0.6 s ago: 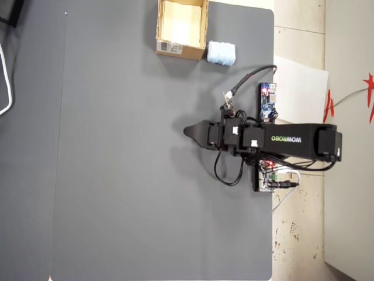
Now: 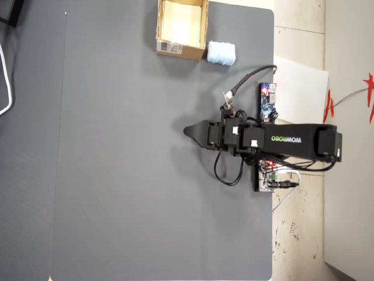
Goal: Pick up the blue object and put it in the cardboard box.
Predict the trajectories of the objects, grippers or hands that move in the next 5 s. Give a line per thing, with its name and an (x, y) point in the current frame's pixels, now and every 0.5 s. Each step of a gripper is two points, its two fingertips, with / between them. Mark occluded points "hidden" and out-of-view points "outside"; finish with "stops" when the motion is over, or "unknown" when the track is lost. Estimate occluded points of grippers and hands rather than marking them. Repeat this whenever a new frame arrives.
black robot gripper: (184, 131)/(188, 132) (184, 131)/(188, 132) (184, 131)/(188, 132) (184, 131)/(188, 132) (184, 131)/(188, 132) (184, 131)/(188, 132) (188, 108)/(191, 120) (199, 78)/(201, 100) (214, 53)/(214, 80) (219, 42)/(219, 70) (219, 41)/(219, 65)

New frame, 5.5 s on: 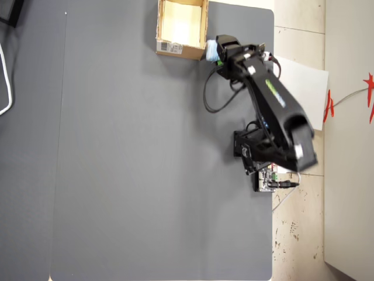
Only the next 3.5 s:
light blue spool of twine: (220, 52) (220, 38) (208, 29) (195, 20) (184, 14) (183, 19) stops
black robot gripper: (218, 39)/(219, 60) (219, 25)/(217, 46) (208, 18)/(207, 41) (197, 11)/(197, 36) (186, 10)/(188, 35) (180, 45)/(183, 62) (178, 121)/(182, 123) (182, 135)/(186, 136)

